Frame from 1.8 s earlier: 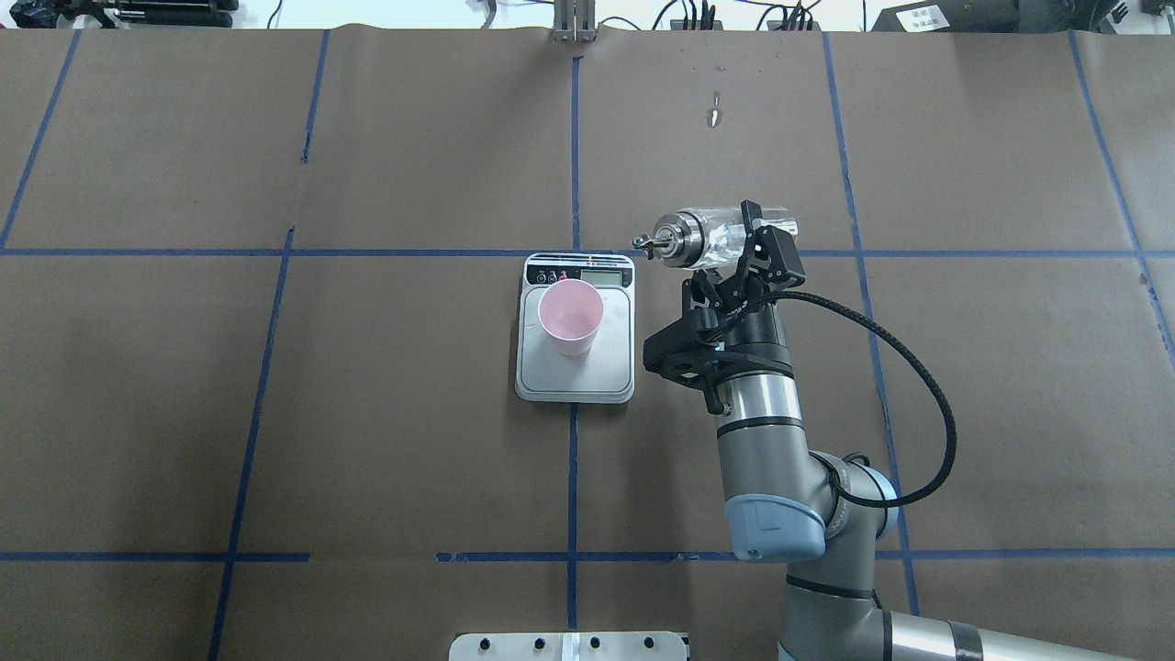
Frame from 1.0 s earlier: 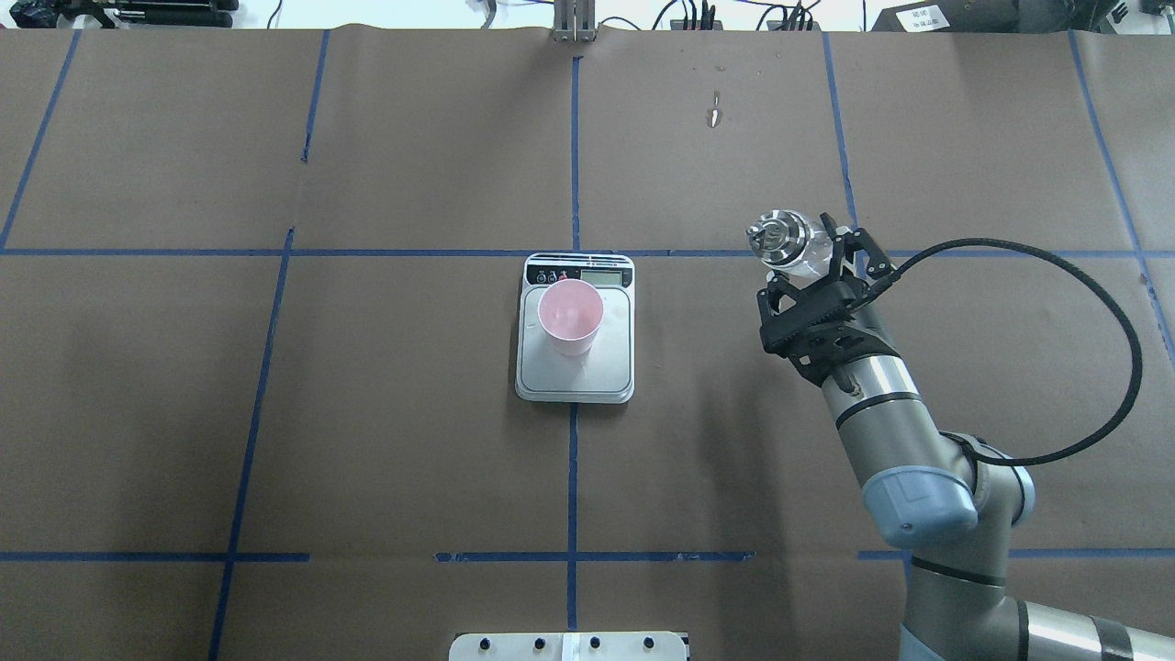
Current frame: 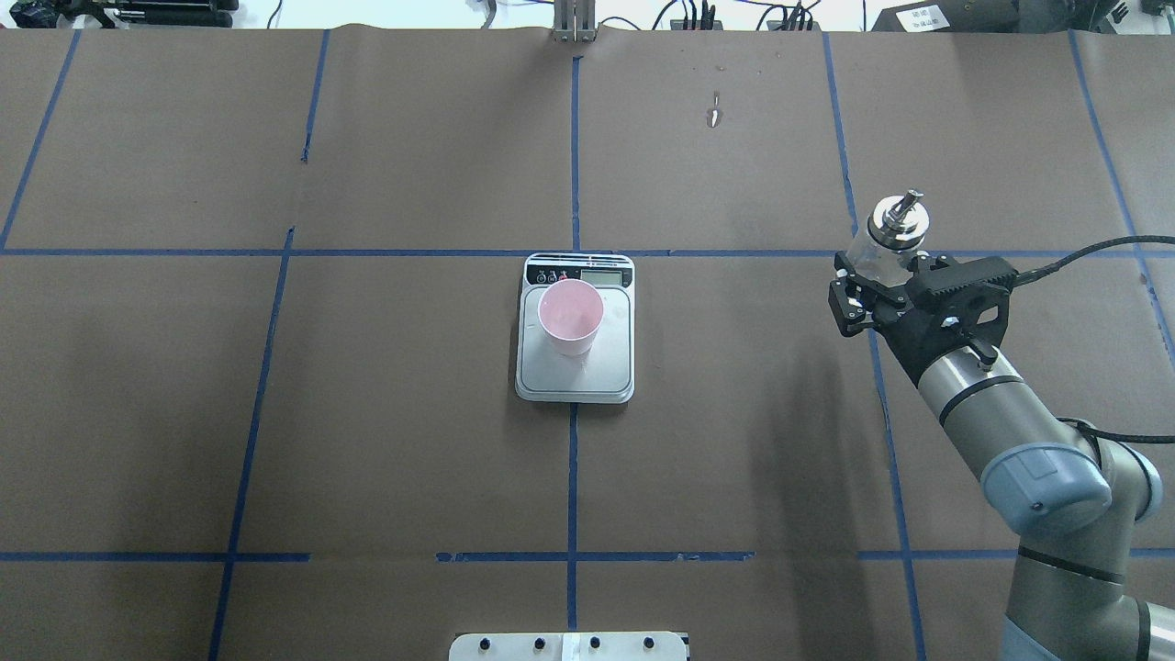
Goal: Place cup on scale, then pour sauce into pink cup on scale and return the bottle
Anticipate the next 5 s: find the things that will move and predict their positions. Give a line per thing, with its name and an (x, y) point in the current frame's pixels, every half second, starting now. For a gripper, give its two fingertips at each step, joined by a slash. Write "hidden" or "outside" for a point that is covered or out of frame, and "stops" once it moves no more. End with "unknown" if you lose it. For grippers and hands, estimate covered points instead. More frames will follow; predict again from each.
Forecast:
clear glass bottle with metal spout: (879, 250) (887, 258) (892, 268) (893, 274) stops
robot's right gripper: (838, 256)/(891, 242) (846, 260)/(897, 252) (853, 269)/(904, 261) (855, 279)/(904, 271) stops

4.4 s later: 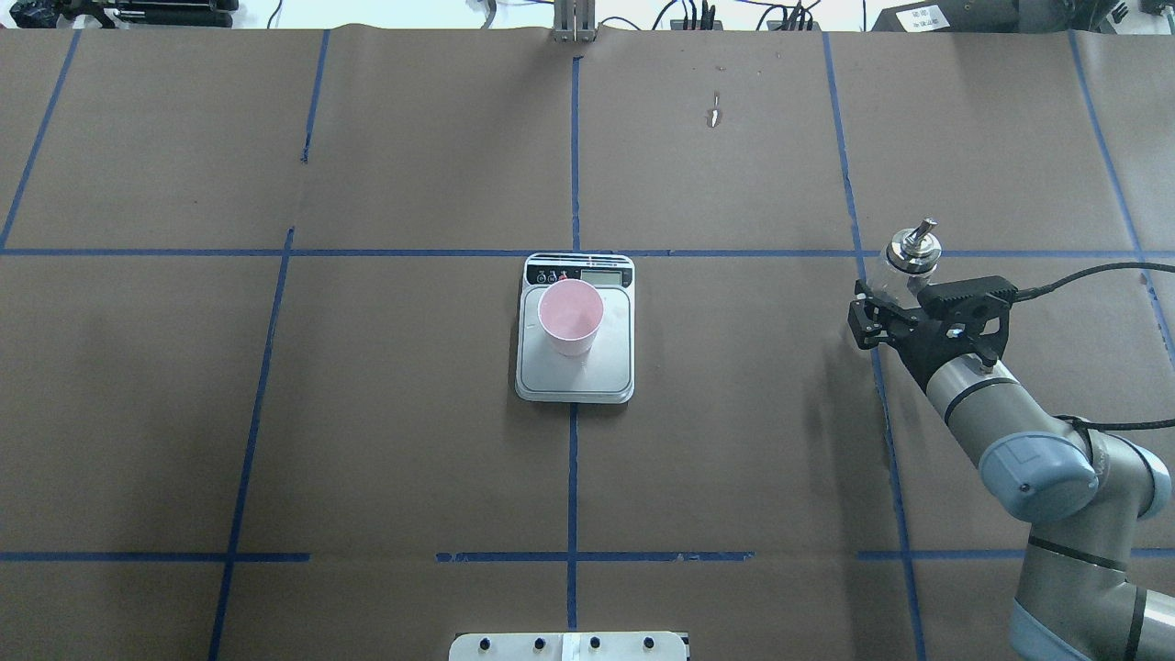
clear glass bottle with metal spout: (894, 281) (894, 282) (893, 286) (892, 292) (893, 300) stops
robot's right gripper: (858, 283)/(907, 276) (860, 283)/(908, 276) (860, 283)/(908, 275) (856, 285)/(913, 276) (854, 287)/(922, 277) (867, 287)/(937, 277) (867, 298)/(938, 287) (891, 321)/(963, 307) (921, 339)/(995, 323) (949, 335)/(1026, 316) (1035, 283)/(1112, 265)

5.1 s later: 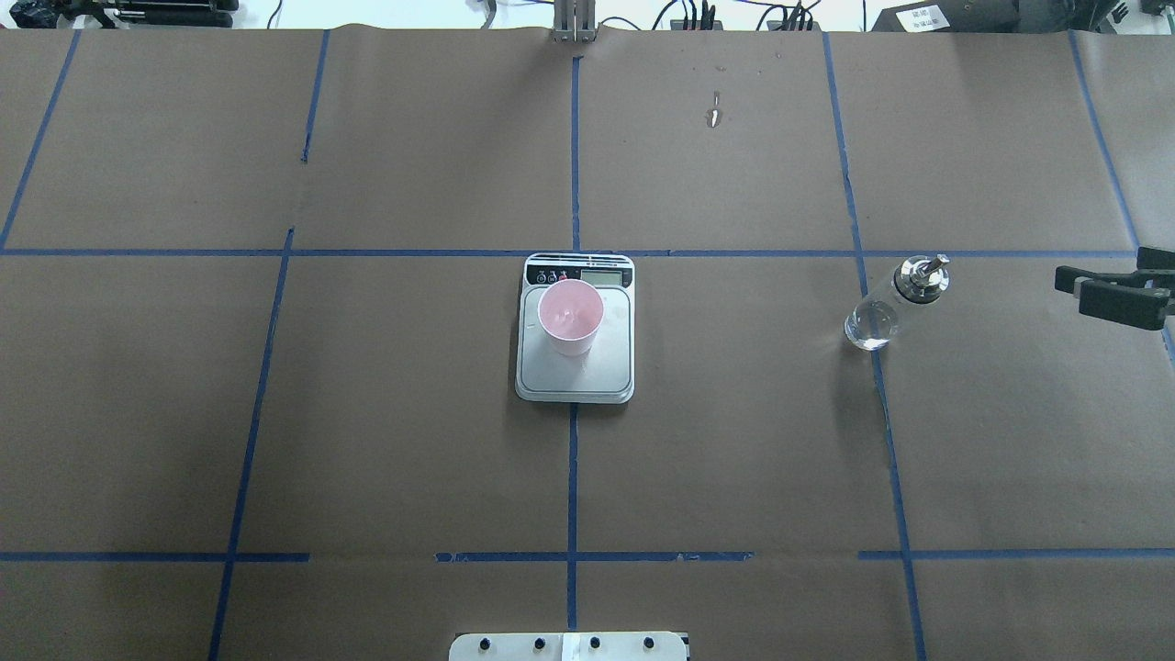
robot's right gripper: (1063, 273)/(1139, 254) outside outside outside outside outside outside outside outside outside outside

